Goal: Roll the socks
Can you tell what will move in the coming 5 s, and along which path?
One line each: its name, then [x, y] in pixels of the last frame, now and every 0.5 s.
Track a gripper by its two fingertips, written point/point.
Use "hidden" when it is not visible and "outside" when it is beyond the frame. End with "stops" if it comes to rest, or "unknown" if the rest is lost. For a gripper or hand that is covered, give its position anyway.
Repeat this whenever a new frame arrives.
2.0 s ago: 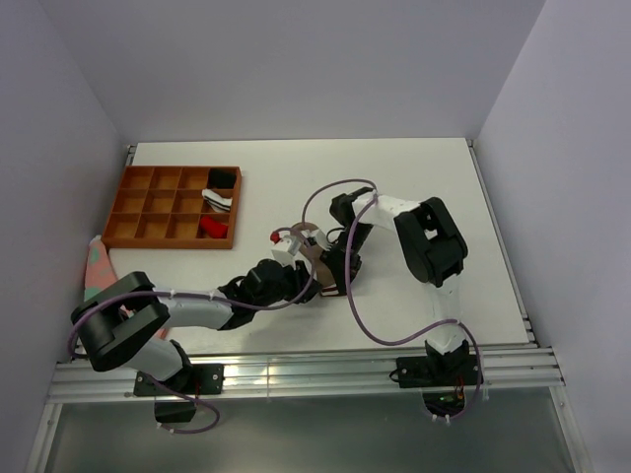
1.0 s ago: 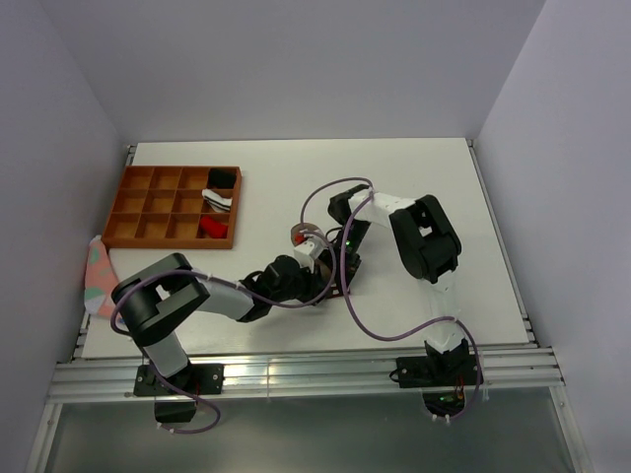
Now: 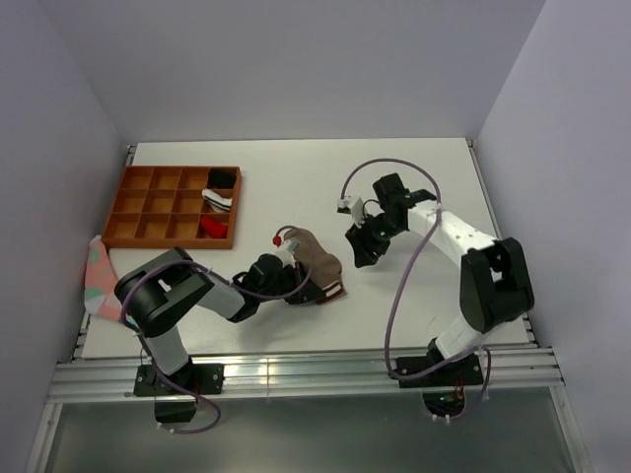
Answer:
brown sock with striped cuff: [319, 265] [320, 267] [320, 267] [320, 267] [320, 267] [320, 267] [320, 267] [321, 268] [323, 271] [330, 274] [334, 276]
robot's left gripper: [323, 294]/[324, 294] [325, 295]/[326, 295] [324, 300]/[324, 300] [324, 302]/[324, 302] [324, 303]/[324, 303] [324, 303]/[324, 303] [324, 303]/[324, 303] [323, 303]/[324, 302] [314, 296]/[316, 294] [307, 285]/[311, 285] [317, 284]/[325, 287]
robot's right gripper: [356, 265]/[362, 255] [348, 301]/[349, 285] [338, 305]/[337, 288] [336, 307]/[334, 292] [329, 297]/[328, 281] [336, 313]/[333, 299] [334, 309]/[332, 296] [335, 302]/[335, 298] [337, 300]/[337, 298] [343, 300]/[343, 298] [345, 304]/[345, 303]

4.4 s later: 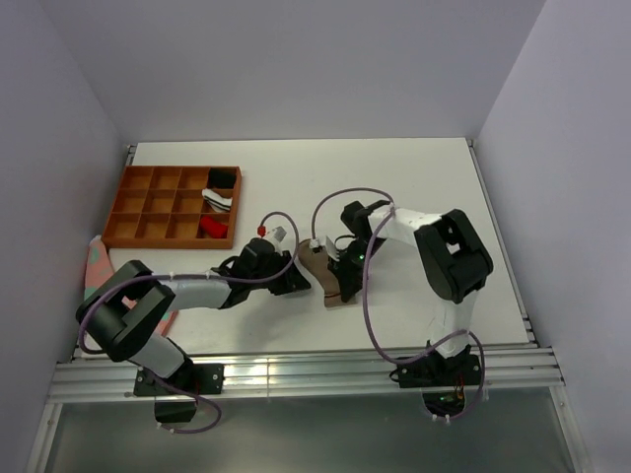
brown sock with striped cuff: [329, 274] [333, 276] [336, 277] [339, 278] [341, 279] [342, 279] [341, 280] [339, 280] stops
robot's left gripper: [306, 286]/[309, 285] [315, 283]/[322, 286] [329, 289]/[335, 293] [335, 297]/[339, 300] [343, 298]/[343, 298] [342, 297]/[342, 297] [340, 296]/[340, 296] [335, 300]/[335, 300] stops
robot's right gripper: [343, 300]/[343, 298] [345, 303]/[345, 302] [345, 303]/[345, 302] [345, 302]/[346, 301] [348, 302]/[350, 298] [361, 286]/[365, 280] [374, 278]/[379, 266] [353, 305]/[354, 288] [345, 310]/[344, 293] [346, 308]/[346, 302] [346, 306]/[346, 302]

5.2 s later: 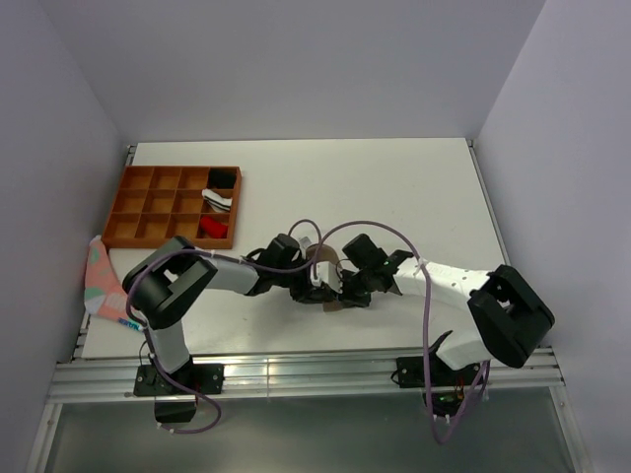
brown sock with striped cuff: [332, 279] [330, 278] [331, 278] [331, 278] [328, 278] [318, 277] [311, 282] [314, 287] [319, 289] stops
robot's left gripper: [329, 299]/[330, 298] [311, 287]/[317, 284] [299, 261]/[308, 257] [304, 255]/[313, 252] [305, 255]/[305, 255] [285, 259]/[285, 259] [281, 263]/[281, 263] [274, 268]/[280, 267] [306, 290]/[314, 293] [320, 296]/[327, 300] [322, 298]/[329, 302]

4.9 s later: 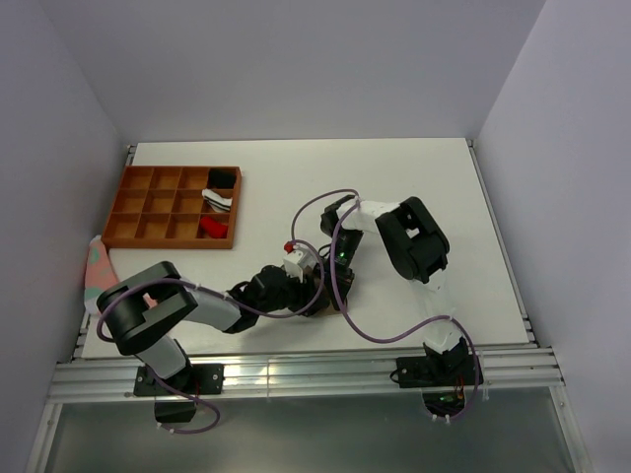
robot's left gripper: [322, 298]/[329, 302] [326, 302]/[326, 302] [326, 305]/[326, 305] [322, 303]/[322, 303] [325, 304]/[325, 304] [325, 305]/[325, 305] [325, 305]/[325, 305] [317, 301]/[319, 300] [298, 289]/[301, 288] [284, 288]/[288, 287] [293, 280]/[295, 280]
robot's right gripper: [336, 309]/[337, 307] [336, 308]/[336, 306] [338, 289]/[340, 283] [352, 285]/[354, 273] [343, 309]/[343, 293] [337, 314]/[335, 299] [336, 313]/[335, 306] [330, 313]/[329, 308] [326, 315]/[325, 311] stops

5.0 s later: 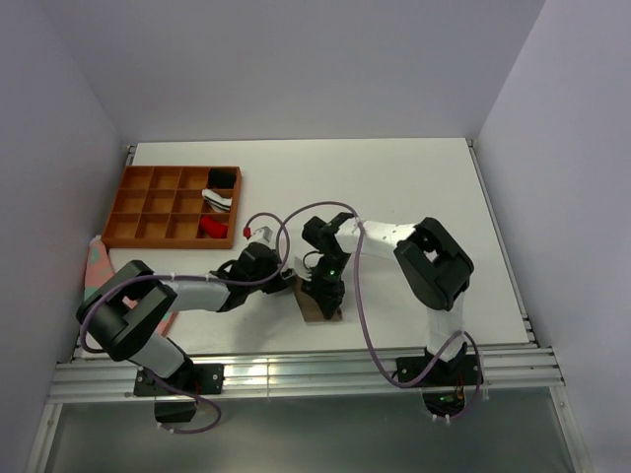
robot's left gripper: [293, 279]/[295, 279] [295, 273]/[298, 272] [284, 292]/[291, 291] [296, 283]/[305, 287] [303, 295]/[312, 300] [312, 298]/[318, 301] [315, 302]/[315, 302] stops
robot's right gripper: [326, 317]/[326, 314] [324, 309]/[325, 307] [323, 311]/[325, 309] [323, 311]/[324, 310] [324, 311]/[325, 309] [325, 311]/[327, 309] [324, 310]/[327, 309] [324, 290]/[328, 285] [342, 287]/[344, 276] [338, 312]/[337, 295] [334, 319]/[331, 301]

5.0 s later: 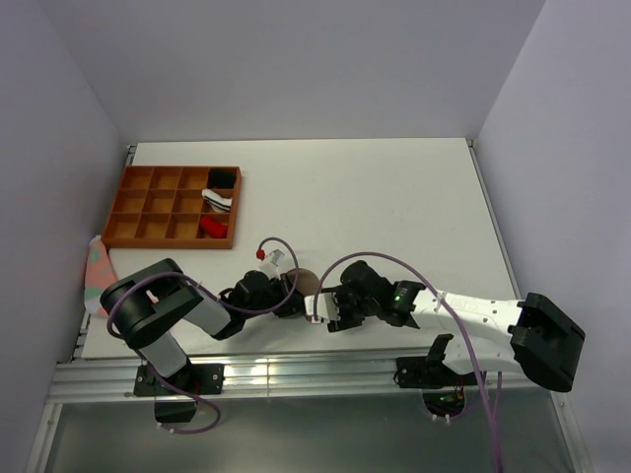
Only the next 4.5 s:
robot's left gripper: [313, 305]/[313, 305] [314, 306]/[314, 306] [312, 306]/[312, 306] [289, 290]/[292, 289] [280, 300]/[285, 298] [300, 280]/[300, 280] [313, 272]/[313, 272] [305, 271]/[306, 270] [289, 271]/[296, 269] [278, 287]/[285, 286]
robot's right gripper: [334, 318]/[331, 300] [331, 317]/[327, 301] [327, 308]/[326, 305] [328, 306]/[328, 303] [328, 306]/[328, 303] [333, 308]/[332, 305] [325, 308]/[325, 305] stops

